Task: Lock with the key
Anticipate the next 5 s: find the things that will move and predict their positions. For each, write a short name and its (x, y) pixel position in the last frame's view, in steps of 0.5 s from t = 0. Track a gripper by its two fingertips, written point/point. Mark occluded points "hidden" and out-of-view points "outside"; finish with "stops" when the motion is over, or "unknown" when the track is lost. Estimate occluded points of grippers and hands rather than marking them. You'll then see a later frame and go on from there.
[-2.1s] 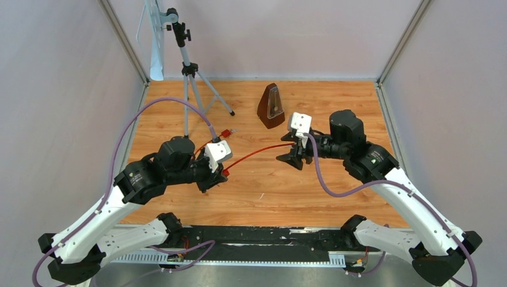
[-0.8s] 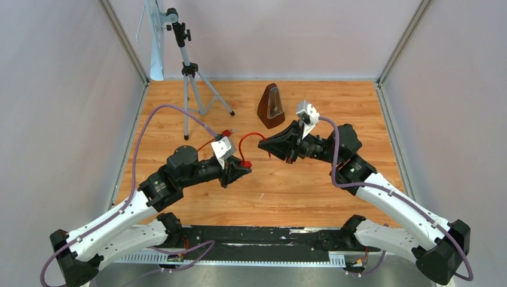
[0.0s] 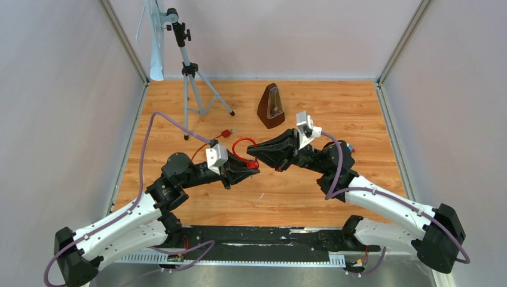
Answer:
red cable lock: (246, 154) (246, 154) (244, 154) (237, 142) (230, 130) (224, 124) (222, 122) (227, 124) (230, 124) (230, 117) (230, 115)
small silver keys: (252, 176) (251, 176) (250, 174) (245, 166) (240, 158) (237, 156) (236, 156) hidden hidden hidden (241, 147)
robot's left gripper: (258, 166)/(259, 169) (257, 164)/(258, 167) (256, 162)/(257, 165) (251, 158)/(252, 160) (240, 141)/(242, 142) (236, 135)/(238, 136) (241, 143)/(243, 143) (247, 145)/(248, 146) (247, 145)/(248, 146) (246, 137)/(247, 138) (241, 133)/(244, 132)
robot's right gripper: (247, 150)/(247, 149) (247, 151)/(247, 149) (244, 153)/(245, 152) (241, 147)/(242, 145) (241, 153)/(250, 140) (247, 172)/(252, 165) (239, 163)/(240, 154) (238, 161)/(237, 154) (239, 160)/(238, 158) (236, 150)/(237, 149) (238, 142)/(239, 141)

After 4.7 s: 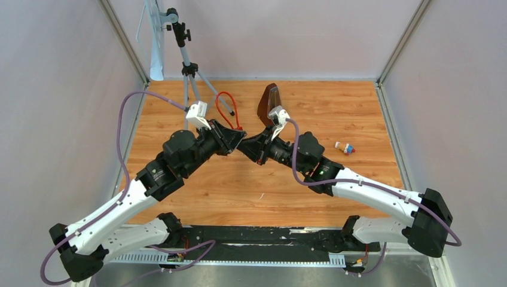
red cable lock: (230, 114) (231, 116) (223, 117) (223, 120) (228, 122) (230, 124) (230, 128) (230, 133) (224, 136) stops
small silver keys: hidden (241, 147) (234, 151) hidden hidden hidden (242, 170) (242, 172) (239, 172) stops
robot's left gripper: (243, 132)/(245, 132) (241, 133)/(244, 132) (232, 134)/(234, 135) (239, 141)/(240, 143) (244, 144)/(245, 146) (245, 144)/(246, 146) (243, 143)/(244, 144) (243, 151)/(244, 152) (237, 153)/(239, 154) (233, 151)/(236, 152) (230, 142)/(237, 144)
robot's right gripper: (236, 144)/(237, 143) (234, 151)/(248, 137) (255, 165)/(260, 152) (242, 174)/(240, 160) (232, 163)/(231, 153) (231, 157)/(231, 151) (233, 156)/(233, 155) (235, 168)/(235, 167) stops

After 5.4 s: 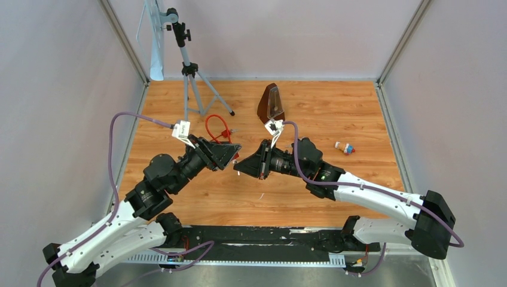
red cable lock: (222, 137) (228, 151) (234, 165) (241, 167) (248, 166) (250, 165) (252, 166) (250, 173) (247, 185) (245, 193) (244, 193)
small silver keys: (237, 169) (238, 167) (240, 164) (245, 164) (250, 164) (251, 161) (251, 161) (252, 168) (253, 179) (254, 187) (253, 188)
robot's left gripper: (232, 143)/(241, 145) (235, 149)/(244, 151) (228, 148)/(240, 150) (219, 148)/(231, 160) (248, 159)/(256, 176) (249, 155)/(255, 167) (253, 154)/(256, 159) (250, 156)/(252, 160) (252, 175)/(253, 179) (252, 184)/(253, 189) (251, 185)/(252, 189)
robot's right gripper: (234, 165)/(235, 165) (235, 161)/(236, 161) (237, 161)/(238, 161) (246, 164)/(246, 163) (248, 160)/(249, 159) (249, 156)/(249, 155) (248, 155)/(249, 155) (254, 151)/(263, 150) (254, 165)/(256, 160) (252, 185)/(252, 174) (248, 184)/(248, 183)

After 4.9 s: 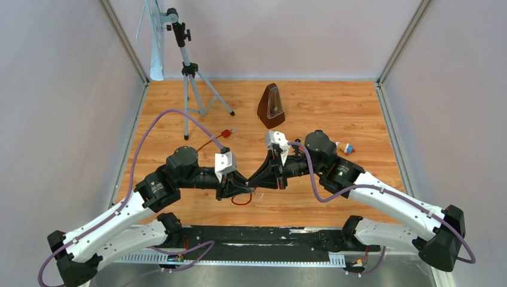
red cable lock: (244, 194) (244, 190) (249, 184) (253, 198) (248, 191) (278, 175) (310, 171) (314, 175) (316, 179) stops
small silver keys: (253, 189) (252, 183) (259, 175) (261, 181) (265, 156) (308, 153) (326, 170) (326, 176) (325, 181) (323, 184) (320, 185)
robot's left gripper: (252, 185)/(252, 189) (251, 181)/(251, 185) (257, 175)/(258, 179) (260, 189)/(260, 193) (254, 182)/(255, 186) (281, 164)/(283, 165) (305, 158)/(307, 158) (310, 161)/(313, 160) (295, 175)/(311, 170) (263, 177)/(284, 171) (223, 171)/(245, 165)
robot's right gripper: (248, 184)/(248, 183) (247, 175)/(247, 174) (254, 167)/(255, 166) (259, 177)/(259, 176) (266, 150)/(266, 149) (309, 147)/(309, 148) (329, 166)/(330, 167) (334, 167)/(335, 167) (331, 171)/(332, 171) (323, 182)/(325, 183) (319, 175)/(327, 181)

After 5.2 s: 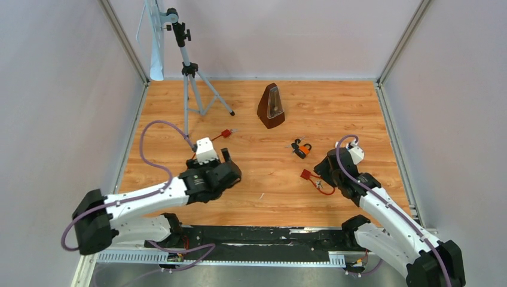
red cable lock: (209, 143) (209, 143) (212, 143) (215, 143) (217, 143) (219, 147) (227, 158) (232, 166) (228, 170) (225, 172) (224, 172)
robot's left gripper: (204, 168)/(226, 161) (182, 171)/(201, 161) (187, 166)/(201, 158) (200, 164)/(207, 161) (204, 164)/(210, 162) (208, 163)/(208, 163) (222, 178)/(222, 178) (221, 181)/(221, 181) (222, 182)/(222, 182) (221, 181)/(221, 181) (210, 178)/(221, 177)
robot's right gripper: (316, 168)/(323, 174) (312, 168)/(320, 174) (313, 166)/(320, 171) (312, 164)/(320, 169) (313, 162)/(320, 168) (313, 161)/(320, 167) (288, 165)/(296, 170) (243, 171)/(252, 176) (224, 170)/(231, 175) (222, 171)/(223, 172) (232, 160)/(244, 163)

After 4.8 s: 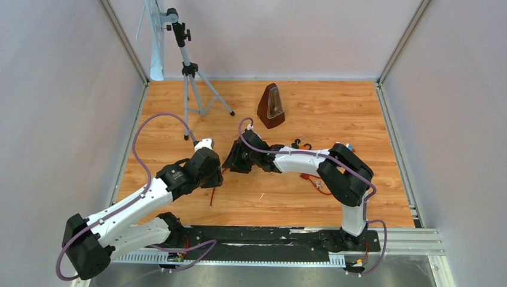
red cable lock: (224, 172) (224, 172) (226, 173) (237, 176) (243, 163) (248, 170) stops
robot's left gripper: (213, 179)/(222, 178) (206, 177)/(219, 175) (204, 177)/(219, 175) (204, 172)/(226, 170) (227, 143)/(245, 148) (248, 138)/(256, 143) (254, 143)/(257, 148) (255, 148)/(257, 152) (255, 149)/(257, 155) stops
robot's right gripper: (224, 165)/(231, 168) (237, 156)/(249, 161) (243, 150)/(247, 152) (244, 150)/(247, 151) (245, 128)/(247, 129) (247, 139)/(247, 138) (248, 142)/(248, 141) stops

